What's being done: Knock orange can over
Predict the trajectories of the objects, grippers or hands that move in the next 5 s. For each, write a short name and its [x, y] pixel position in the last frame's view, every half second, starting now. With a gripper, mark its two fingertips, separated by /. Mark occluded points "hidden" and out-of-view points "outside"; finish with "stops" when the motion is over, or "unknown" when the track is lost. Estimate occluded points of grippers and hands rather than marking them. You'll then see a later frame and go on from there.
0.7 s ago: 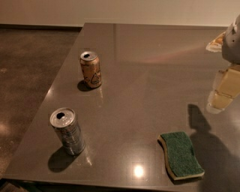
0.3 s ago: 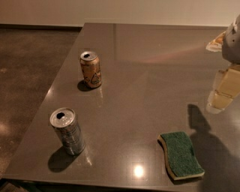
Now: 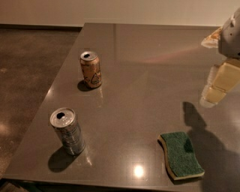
orange soda can: [91, 70] [91, 70] [91, 70] [91, 70] [91, 70] [91, 70] [91, 70] [91, 70] [92, 71] [98, 69] [112, 63]
robot gripper: [205, 104]/[203, 44] [176, 89]/[178, 35] [143, 80]/[150, 31] [111, 76]/[124, 31] [93, 75]/[110, 34] [80, 77]/[100, 38] [73, 81]/[95, 44] [72, 80]/[92, 48] [77, 77]/[90, 56] [88, 71]/[94, 60] [102, 66]/[108, 55]

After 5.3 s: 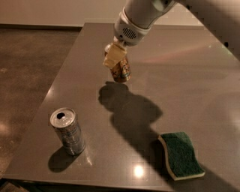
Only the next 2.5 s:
orange soda can: [118, 63] [123, 69] [128, 75] [130, 76] [132, 76] [123, 82]
robot gripper: [108, 67]/[112, 56] [114, 74]/[117, 62] [119, 80]/[121, 67] [120, 81]/[121, 69] [122, 82]/[123, 69] [120, 89]/[121, 69]

